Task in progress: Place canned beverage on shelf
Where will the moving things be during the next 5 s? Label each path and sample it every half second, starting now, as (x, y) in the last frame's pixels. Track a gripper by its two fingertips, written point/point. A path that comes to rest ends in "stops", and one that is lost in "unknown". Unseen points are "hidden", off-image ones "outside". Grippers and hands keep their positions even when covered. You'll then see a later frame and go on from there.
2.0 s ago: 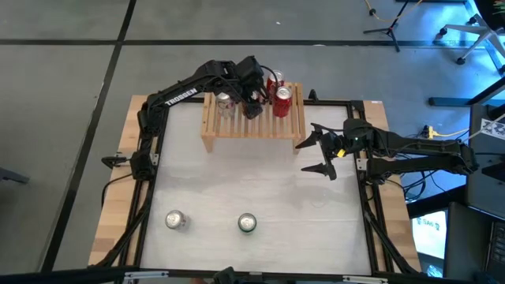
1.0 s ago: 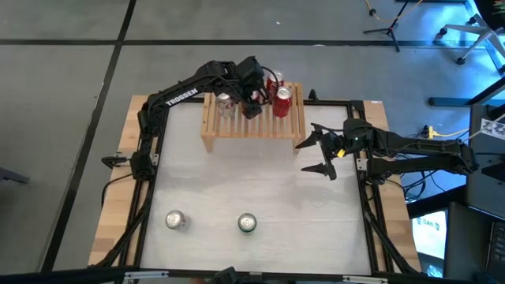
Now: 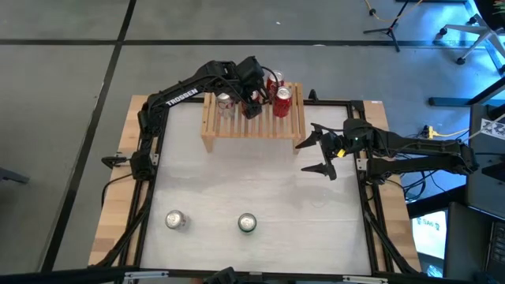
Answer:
robot's left gripper: (248, 89)/(258, 107) (250, 85)/(259, 104) (249, 80)/(259, 99) (241, 79)/(252, 101) (229, 103)/(239, 128) (231, 125)/(241, 147) (231, 131)/(241, 152) stops
robot's right gripper: (301, 169)/(296, 149) (301, 169)/(296, 149) (299, 166)/(296, 146) (297, 159)/(296, 138) (296, 154)/(297, 133) (298, 136)/(303, 117) (292, 123)/(299, 106) (284, 123)/(290, 106) (282, 123)/(288, 106) stops

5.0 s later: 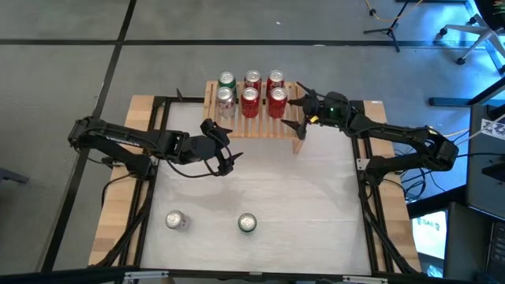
green soda can: (247, 223) (247, 223) (247, 223) (247, 223) (247, 223) (247, 222) (247, 220) (246, 216) (246, 215) (246, 215) (249, 210)
robot's left gripper: (233, 131)/(243, 152) (238, 142)/(245, 163) (244, 173)/(248, 194) (238, 202)/(242, 222) (234, 213)/(240, 232) (236, 222)/(241, 242) (242, 216)/(250, 235) (236, 207)/(243, 227) (235, 210)/(243, 228) (238, 208)/(247, 227) (227, 199)/(238, 215)
robot's right gripper: (282, 120)/(288, 103) (289, 121)/(295, 104) (298, 124)/(304, 107) (302, 134)/(304, 116) (304, 142)/(301, 125) stops

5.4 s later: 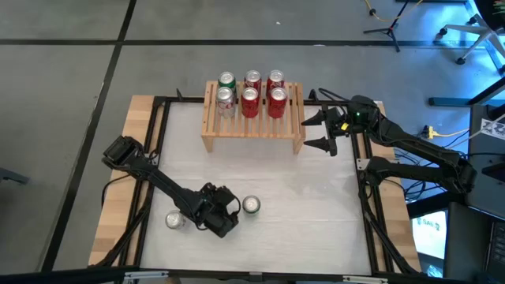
green soda can: (251, 206) (251, 206) (251, 206) (251, 206) (251, 206) (251, 206) (251, 206) (254, 203) (263, 190) (272, 154) (265, 127)
robot's left gripper: (226, 195)/(238, 212) (229, 207)/(238, 225) (238, 180)/(246, 199) (251, 182)/(254, 205) (254, 194)/(255, 215) (253, 196)/(254, 217) (255, 194)/(256, 215) (255, 198)/(256, 213) (267, 184)/(269, 199) (276, 141)/(280, 157) (266, 115)/(271, 128)

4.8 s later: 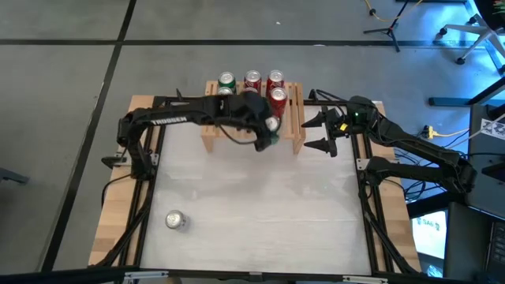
green soda can: (271, 130) (256, 121) stops
robot's left gripper: (272, 120)/(277, 135) (258, 112)/(264, 126) (253, 110)/(260, 122) (252, 111)/(260, 123) (251, 109)/(261, 123) (250, 109)/(261, 123) (252, 108)/(262, 122) (250, 104)/(261, 118) (246, 98)/(256, 112) (227, 112)/(234, 127) (202, 144)/(211, 159)

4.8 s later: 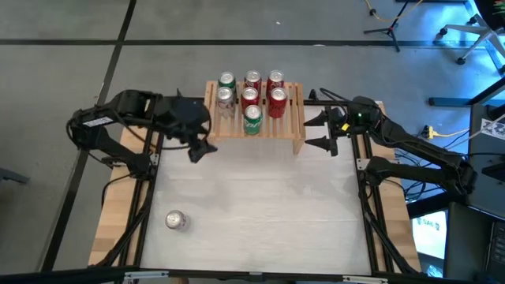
robot's left gripper: (211, 134)/(218, 149) (196, 151)/(206, 166) (190, 170)/(202, 183) (186, 191)/(200, 204) (178, 208)/(194, 220) (178, 208)/(194, 220) (171, 216)/(188, 226) (164, 220)/(181, 232) (165, 210)/(177, 225) stops
robot's right gripper: (305, 141)/(303, 125) (318, 134)/(318, 128) (335, 138)/(335, 138) (326, 144)/(326, 144) (319, 151)/(319, 151) (318, 154)/(318, 154) (314, 154)/(314, 154) stops

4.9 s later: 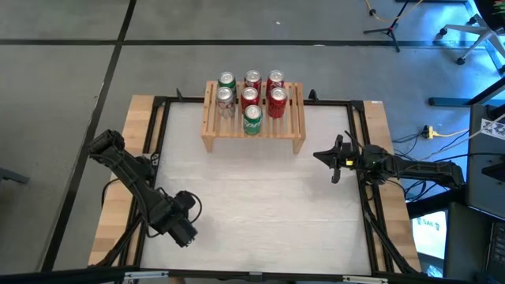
silver soda can: hidden hidden hidden hidden hidden hidden (215, 204) (225, 166) (222, 132) (223, 122) (223, 117)
robot's left gripper: (168, 210)/(179, 225) (169, 209)/(180, 225) (168, 210)/(179, 226) (172, 213)/(181, 229) (172, 214)/(182, 228) (183, 213)/(191, 226) (203, 194)/(209, 208) (223, 155)/(231, 168) (216, 127)/(224, 138) (213, 113)/(222, 124) (212, 108)/(219, 120)

